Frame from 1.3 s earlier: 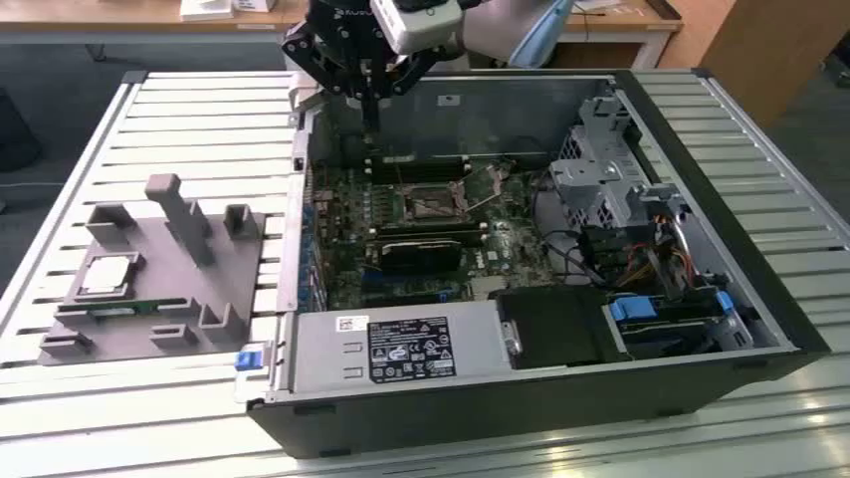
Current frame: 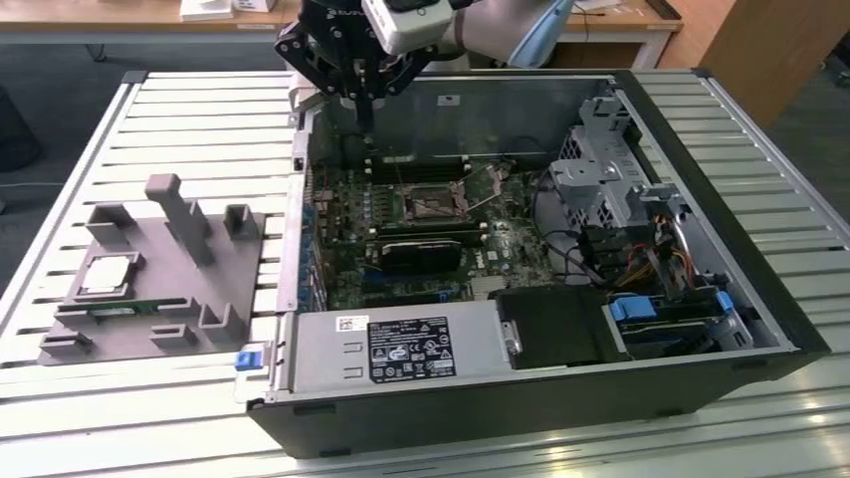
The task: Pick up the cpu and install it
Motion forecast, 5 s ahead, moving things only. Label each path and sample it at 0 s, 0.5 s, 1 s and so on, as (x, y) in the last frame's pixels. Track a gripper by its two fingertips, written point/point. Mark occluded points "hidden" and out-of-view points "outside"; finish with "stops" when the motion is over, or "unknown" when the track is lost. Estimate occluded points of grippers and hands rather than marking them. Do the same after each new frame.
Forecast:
gripper: (368, 167)/(368, 167) (362, 167)/(361, 167) (357, 168)/(356, 168) (352, 169)/(351, 169) (347, 169)/(347, 170) (343, 170)/(343, 170) (339, 171)/(338, 171) (335, 171)/(335, 171) (332, 172)/(331, 172) (329, 172)/(328, 172) (325, 173)/(324, 173)

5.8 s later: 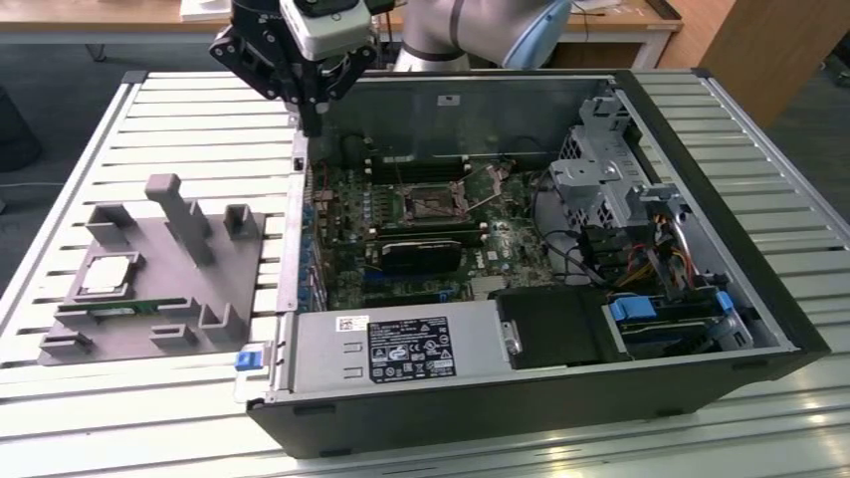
gripper: (319, 174)/(318, 174) (315, 174)/(315, 175) (311, 175)/(311, 175) (308, 176)/(307, 176) (304, 176)/(303, 176) (300, 177)/(300, 177) (297, 177)/(297, 177) (294, 178)/(294, 178) (291, 178)/(290, 178) (288, 179)/(287, 179) (284, 179)/(283, 179)

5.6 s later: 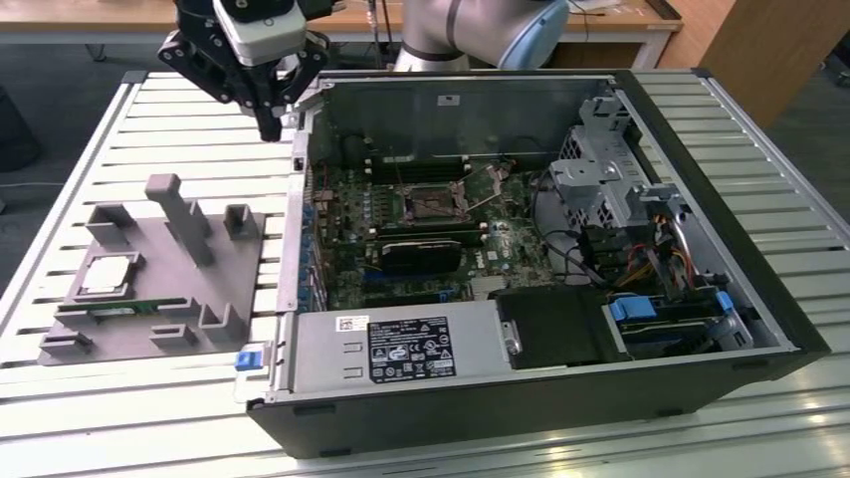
gripper: (279, 180)/(279, 180) (276, 181)/(275, 181) (272, 182)/(272, 182) (269, 182)/(268, 182) (265, 183)/(265, 183) (261, 184)/(260, 184) (257, 184)/(256, 184) (253, 185)/(253, 185) (250, 186)/(249, 186) stops

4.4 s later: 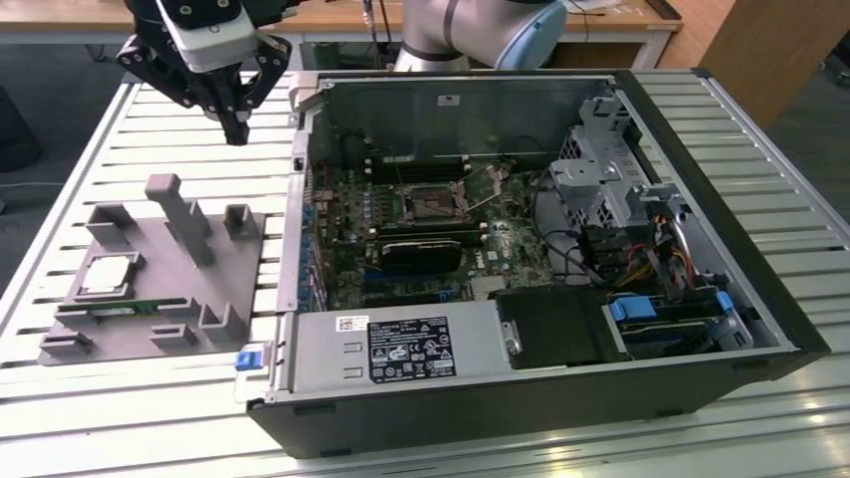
gripper: (247, 186)/(247, 186) (244, 187)/(244, 187) (241, 188)/(241, 188) (238, 188)/(238, 188) (235, 189)/(234, 189) (232, 189)/(231, 189) (228, 190)/(228, 190) (225, 190)/(224, 190) (221, 191)/(220, 191) (217, 191)/(217, 191) (214, 192)/(213, 192)

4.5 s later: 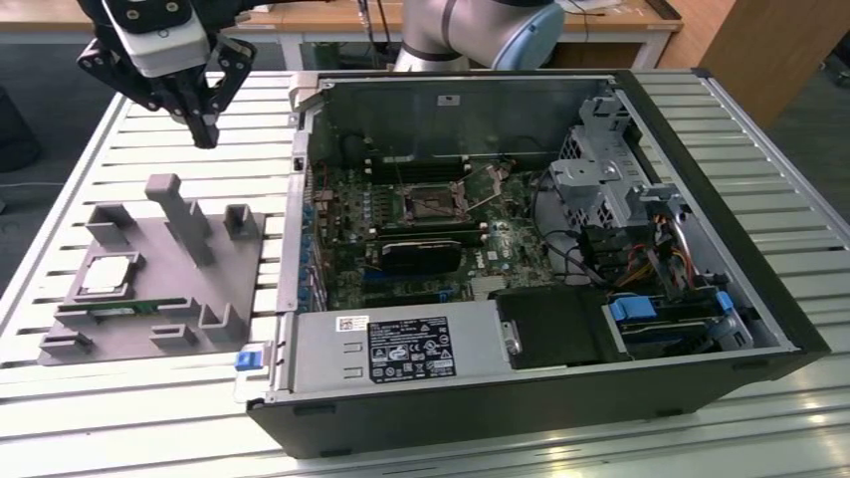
gripper: (217, 191)/(217, 191) (214, 192)/(213, 192) (210, 193)/(210, 193) (207, 193)/(206, 193) (203, 194)/(203, 194) (200, 194)/(199, 194) (196, 195)/(196, 195) (193, 195)/(192, 195) (189, 196)/(188, 196) (185, 196)/(184, 196) (181, 197)/(180, 197)

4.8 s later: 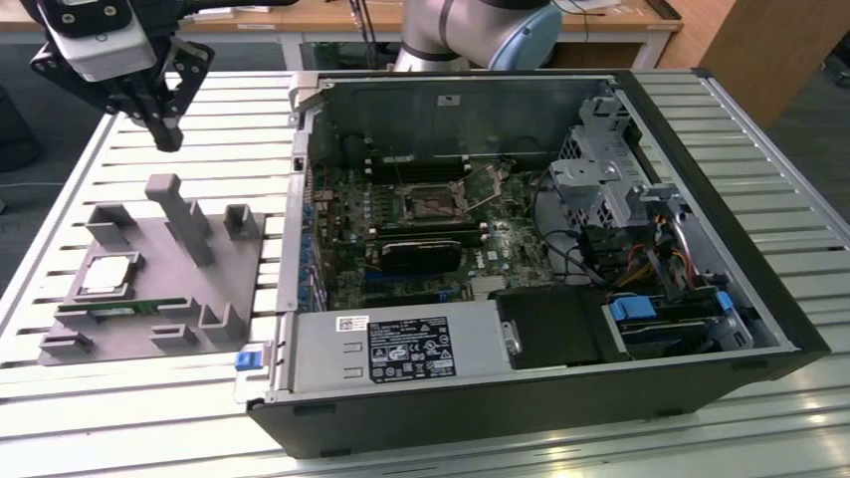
gripper: (182, 197)/(182, 197) (178, 197)/(177, 198) (174, 198)/(174, 198) (170, 199)/(170, 199) (166, 199)/(166, 199) (163, 200)/(162, 200) (159, 201)/(158, 201) (154, 201)/(154, 201) (150, 202)/(150, 202) (145, 203)/(144, 203) (137, 204)/(136, 204)

